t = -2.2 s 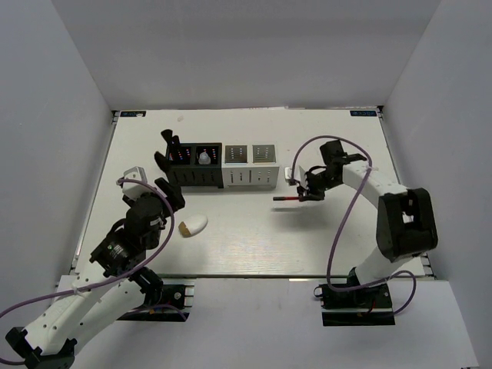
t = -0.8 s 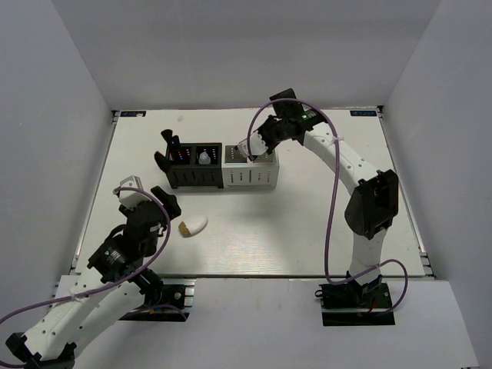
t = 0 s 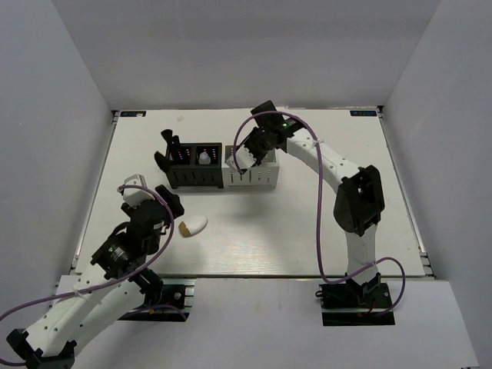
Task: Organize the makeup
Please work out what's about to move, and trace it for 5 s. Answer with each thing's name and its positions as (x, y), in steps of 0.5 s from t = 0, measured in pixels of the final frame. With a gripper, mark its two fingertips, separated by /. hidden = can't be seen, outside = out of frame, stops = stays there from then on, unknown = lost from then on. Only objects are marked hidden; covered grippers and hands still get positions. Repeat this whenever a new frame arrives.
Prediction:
robot's left gripper: (156, 205)/(176, 196) (161, 206)/(183, 196) (169, 215)/(188, 207) (191, 203)/(214, 206) (193, 209)/(214, 216) (187, 214)/(210, 217) (178, 226)/(201, 221) (180, 223)/(203, 217) (182, 224)/(205, 219) (183, 224)/(205, 219) (187, 220)/(205, 216)
robot's right gripper: (250, 150)/(245, 143) (248, 145)/(242, 136) (280, 136)/(282, 126) (292, 171)/(298, 154) (296, 173)/(303, 156) (297, 173)/(304, 155) stops

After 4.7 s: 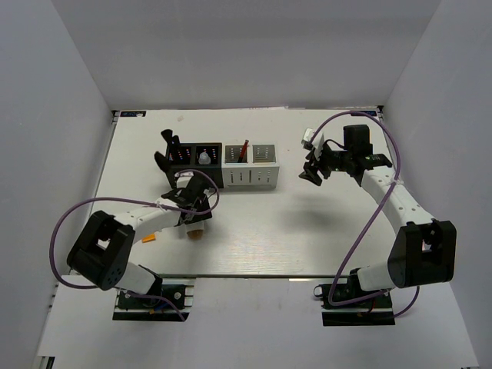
white bottle with brown cap: (195, 226) (198, 226) (199, 226) (199, 224) (200, 220) hidden (204, 216) (207, 214) (208, 219) stops
robot's left gripper: (184, 220)/(204, 215) (188, 222)/(208, 218) (189, 227)/(210, 223) (187, 233)/(208, 228) (192, 226)/(210, 223) (191, 230)/(213, 227) (194, 223)/(217, 221) (200, 216)/(219, 216) (201, 220)/(219, 220) (203, 226)/(220, 228) (203, 228)/(220, 230)

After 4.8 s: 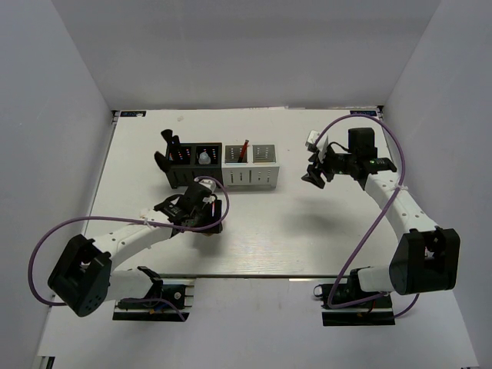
white bottle with brown cap: (208, 222) (210, 221) (212, 220) (215, 220) (217, 219) (216, 222) (247, 185) (270, 149) (266, 154) (264, 157) (264, 158)
robot's left gripper: (204, 227)/(221, 228) (203, 228)/(220, 229) (202, 222)/(222, 223) (205, 217)/(227, 217) (208, 216)/(225, 216) (210, 217)/(227, 217) (243, 178)/(259, 181) (266, 142)/(280, 147) (265, 139)/(280, 144) (262, 137)/(277, 142) (261, 131)/(280, 137)

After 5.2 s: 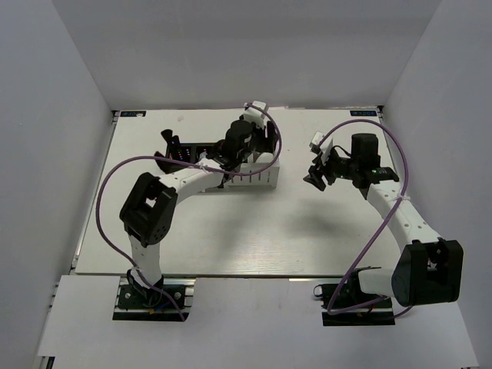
orange tube with white cap: hidden (148, 228) (148, 228) (148, 228) (150, 226) (153, 223) (168, 203) (199, 147) (262, 130) (264, 135) (265, 148)
robot's left gripper: (263, 131)/(278, 135) (209, 142)/(209, 142) (160, 229)/(180, 214) (143, 225)/(161, 209) (136, 223)/(154, 208) (145, 221)/(155, 214) (163, 204)/(168, 200) (196, 136)/(200, 135) (264, 126)/(267, 127) (266, 129)/(270, 130) (265, 137)/(271, 140)
robot's right gripper: (304, 178)/(313, 161) (303, 176)/(305, 172) (298, 186)/(304, 175) (301, 189)/(308, 178) (303, 188)/(310, 177) (305, 187)/(312, 176) (306, 188)/(313, 176) (306, 180)/(313, 168) stops

